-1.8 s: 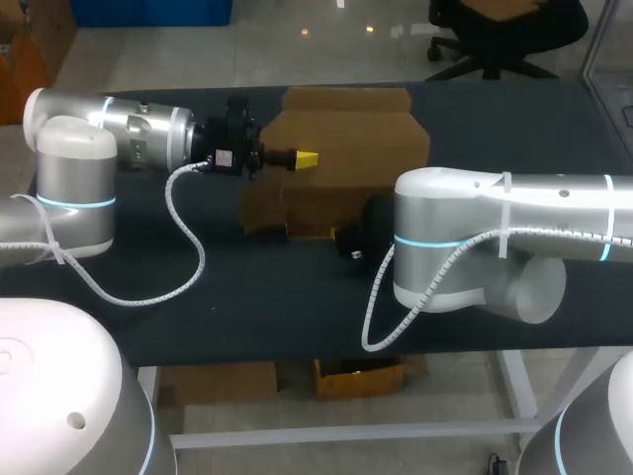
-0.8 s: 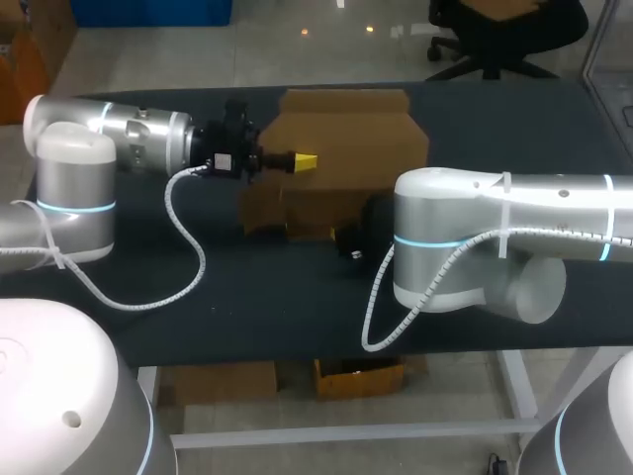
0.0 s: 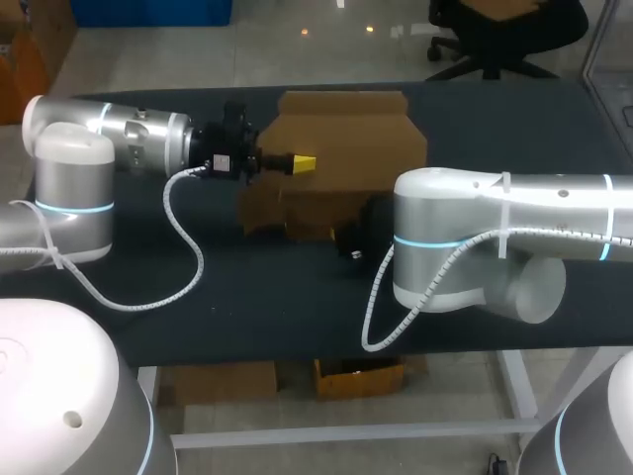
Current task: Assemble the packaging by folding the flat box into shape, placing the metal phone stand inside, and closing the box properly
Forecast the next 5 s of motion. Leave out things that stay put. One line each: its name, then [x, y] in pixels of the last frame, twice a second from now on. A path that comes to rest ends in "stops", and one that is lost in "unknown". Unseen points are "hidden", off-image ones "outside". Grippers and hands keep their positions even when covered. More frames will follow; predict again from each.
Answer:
robot's right gripper: [339, 231] [340, 231] [349, 238] [374, 251] [423, 248] [466, 245] [495, 239] [483, 234] [467, 226] [452, 217] [441, 213]

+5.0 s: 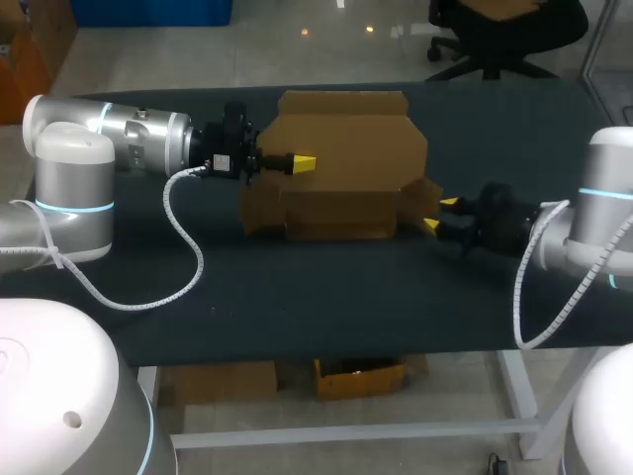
robot's right gripper: [441, 213] [436, 212] [435, 212] [433, 212] [433, 213] [432, 214] [431, 217] [428, 219] [425, 220] [420, 222] [413, 221]

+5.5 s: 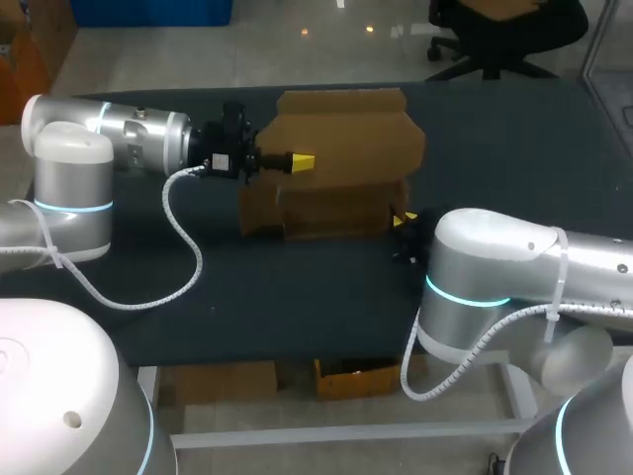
robot's right gripper: [406, 221] [400, 222] [392, 222] [388, 224] [391, 231] [402, 247] [419, 252] [422, 256] [430, 252] [425, 238] [420, 226]

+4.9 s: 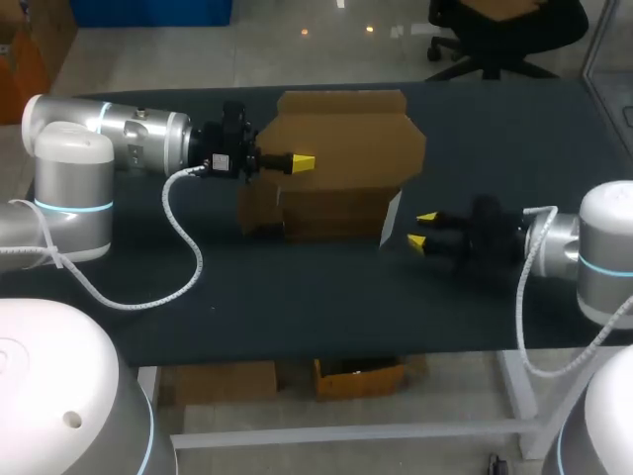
robot's right gripper: [421, 229] [416, 219] [412, 211] [403, 206] [399, 207] [395, 206] stops

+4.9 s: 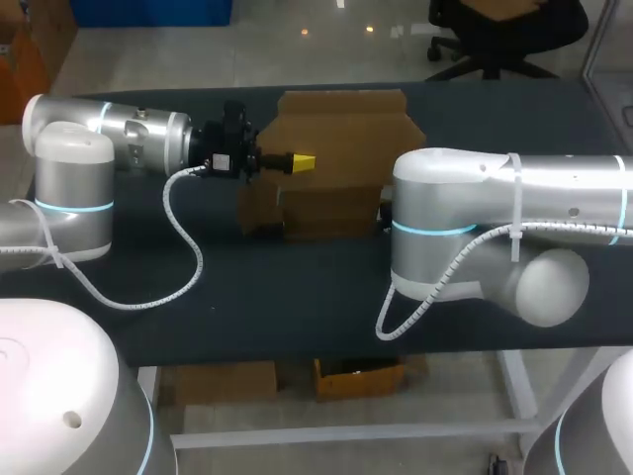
cardboard mailer box: [334, 168] [334, 168] [334, 168] [333, 168] [333, 171] [334, 181] [346, 179] [358, 177] [371, 171] [384, 166] [396, 152]
robot's left gripper: [306, 160] [306, 160] [305, 160] [304, 160] [305, 157] [291, 151] [272, 148] [243, 146] [210, 155] [204, 148] [200, 148]
robot's right gripper: [393, 203] [392, 203] [392, 202] [392, 202] [394, 204] [398, 205] [405, 201] [408, 195] [412, 195] [414, 194] [425, 188]

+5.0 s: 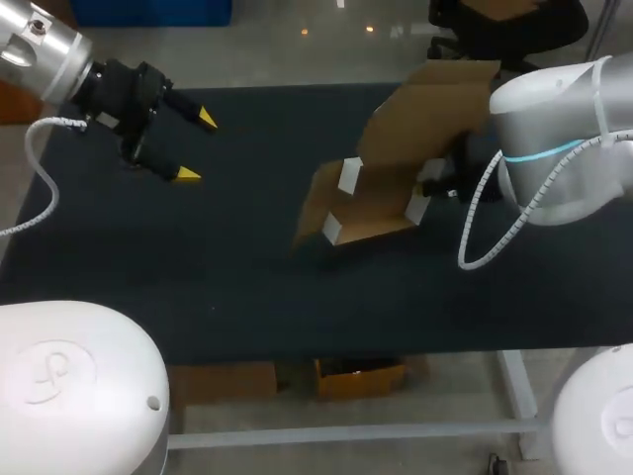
cardboard mailer box: [396, 152] [400, 136] [386, 129] [379, 127] [370, 127] [358, 136] [350, 149] [348, 153] [344, 164] [340, 181] [337, 198]
robot's left gripper: [200, 148] [186, 150] [183, 157] [183, 159] [183, 159] [183, 159] [180, 161] stops
robot's right gripper: [425, 188] [434, 180] [428, 184] [426, 183] [428, 182] [423, 196] [423, 205] [422, 205] [416, 215] [414, 227] [413, 236]

